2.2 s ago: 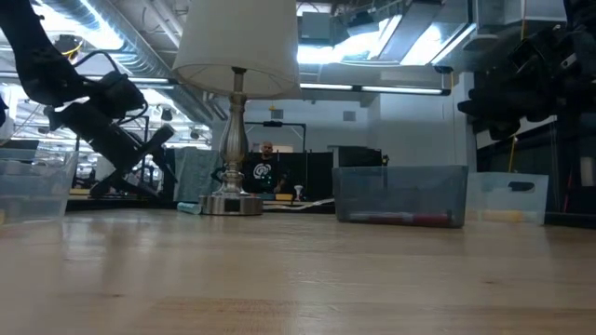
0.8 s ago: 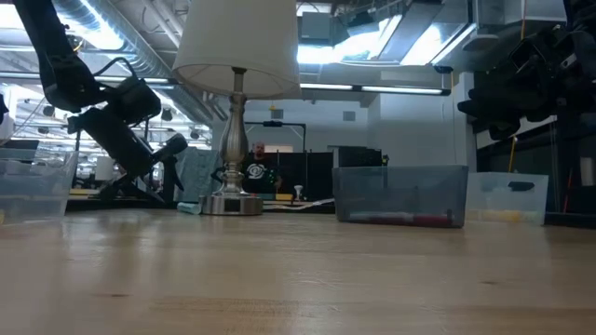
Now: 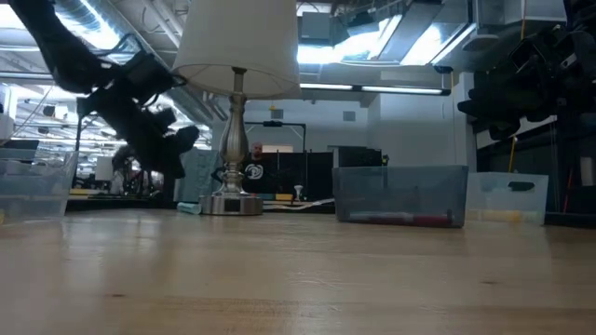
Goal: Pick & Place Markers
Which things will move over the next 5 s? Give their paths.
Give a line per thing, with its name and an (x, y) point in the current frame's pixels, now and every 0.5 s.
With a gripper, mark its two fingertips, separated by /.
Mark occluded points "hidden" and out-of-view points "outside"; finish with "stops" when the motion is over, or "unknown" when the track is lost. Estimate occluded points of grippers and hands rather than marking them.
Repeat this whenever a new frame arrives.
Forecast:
teal marker: (189, 207) (189, 207) (189, 207) (189, 207) (195, 208) (201, 208) (207, 208) (217, 210) (227, 211) stops
robot's left gripper: (182, 178)/(185, 178) (175, 191)/(175, 191) (178, 193)/(178, 193) (177, 196)/(177, 196) (182, 198)/(182, 198) (186, 210)/(186, 210) (198, 213)/(198, 213) (216, 217)/(216, 217) (207, 176)/(207, 176) (195, 191)/(195, 191) (198, 200)/(198, 200)

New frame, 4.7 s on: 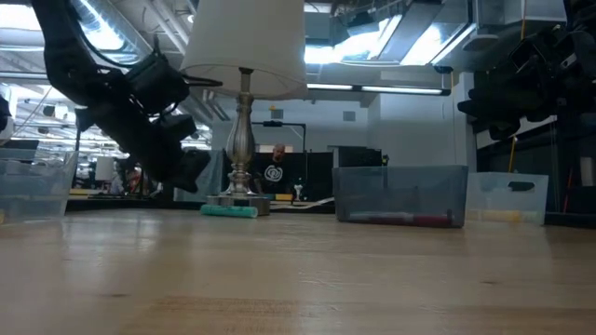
teal marker: (229, 211) (229, 211) (249, 212) (269, 214) (277, 214) (277, 214) (277, 214) (271, 214) (263, 214) (261, 208) (269, 166)
robot's left gripper: (196, 191)/(196, 191) (205, 202)/(205, 202) (221, 215)/(221, 215) (243, 200)/(243, 200) (207, 157)/(207, 157) (262, 154)/(260, 157) (296, 165)/(293, 171) (296, 204)/(294, 211) (274, 217)/(271, 223) (276, 217)/(275, 220) (289, 169)/(289, 171)

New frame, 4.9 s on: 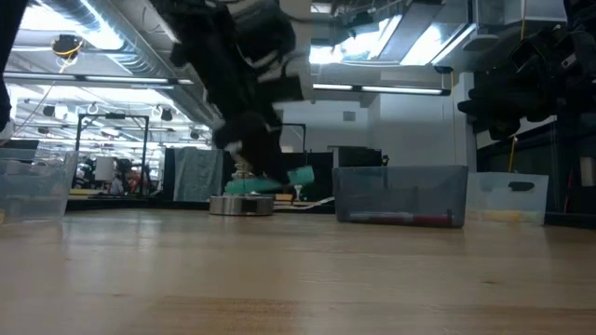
teal marker: (270, 181) (265, 104) (262, 53) (266, 33) (292, 19) (309, 11) (312, 6) (312, 7) (313, 12) (327, 24) (352, 43)
robot's left gripper: (288, 183)/(287, 185) (283, 100)/(284, 99) (273, 35)/(272, 31) (276, 21)/(276, 16) (298, 3)/outside outside outside outside (319, 14)/(324, 2) outside (208, 12)/outside
robot's right gripper: (470, 100)/(460, 111) (469, 101)/(460, 111) (469, 101)/(460, 111) (466, 47)/(457, 66) (440, 38)/(432, 56) (351, 15)/(348, 29) (298, 14)/(298, 28) (296, 16)/(296, 22) (297, 24)/(298, 30) (301, 45)/(303, 50) (339, 55)/(341, 59)

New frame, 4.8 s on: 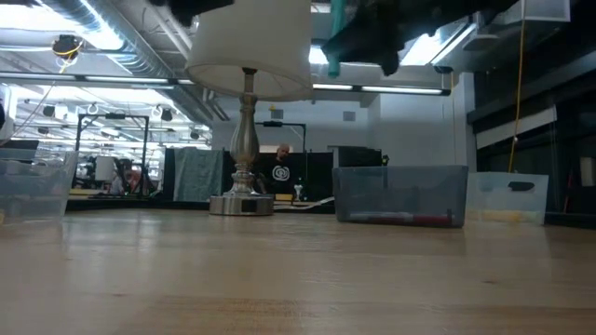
teal marker: (337, 33) (374, 58) (396, 73) hidden hidden hidden hidden hidden hidden hidden hidden
robot's left gripper: outside (170, 35)/(153, 19) (155, 49)/(139, 33) (157, 70)/(144, 57) (163, 83)/(156, 72) stops
robot's right gripper: (320, 52)/(323, 57) (365, 72)/(368, 75) (403, 105)/(407, 106) (456, 152)/(462, 150) (469, 167)/(478, 164) (465, 174)/(481, 170) (421, 138)/(427, 145) (445, 74)/(434, 96) (489, 23)/(464, 46) (467, 86)/(457, 96) (462, 96)/(455, 101)

